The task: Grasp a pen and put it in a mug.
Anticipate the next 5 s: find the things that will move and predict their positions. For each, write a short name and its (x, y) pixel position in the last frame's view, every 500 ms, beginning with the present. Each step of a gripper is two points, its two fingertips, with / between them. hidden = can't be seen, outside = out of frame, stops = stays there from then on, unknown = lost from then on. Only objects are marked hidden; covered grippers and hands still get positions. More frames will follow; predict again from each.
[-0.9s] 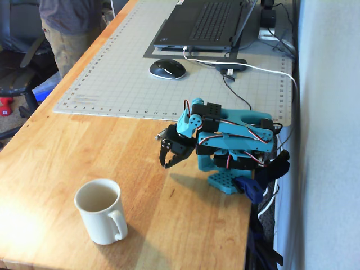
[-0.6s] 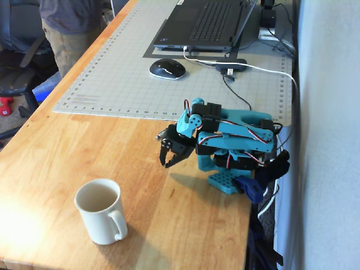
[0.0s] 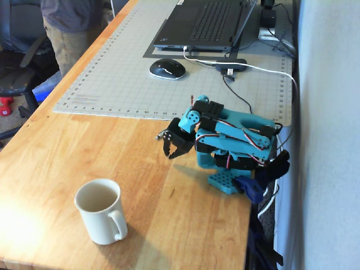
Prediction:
blue and silver pen: (175, 125) (175, 125) (175, 125) (175, 125) (175, 125) (175, 126) (169, 131) (140, 127) (98, 125) (70, 143) (76, 173)
gripper: (168, 158)/(167, 157) (172, 139)/(165, 134) (179, 132)/(167, 122) (175, 125)/(164, 115) (181, 133)/(171, 125) (180, 133)/(173, 127) (173, 135)/(171, 134) (137, 127)/(134, 125) (89, 128)/(89, 125) (64, 141)/(64, 138) (63, 171)/(63, 169)

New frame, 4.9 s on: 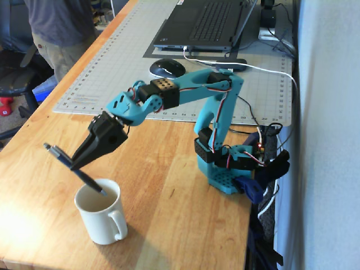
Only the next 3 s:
blue and silver pen: (75, 170) (79, 184) (87, 191) (96, 199) (97, 215) stops
gripper: (68, 169)/(68, 167) (58, 179)/(57, 176) (91, 201)/(89, 198) (90, 187)/(87, 180) (101, 179)/(94, 171) (137, 155)/(135, 154) (159, 162)/(158, 162)

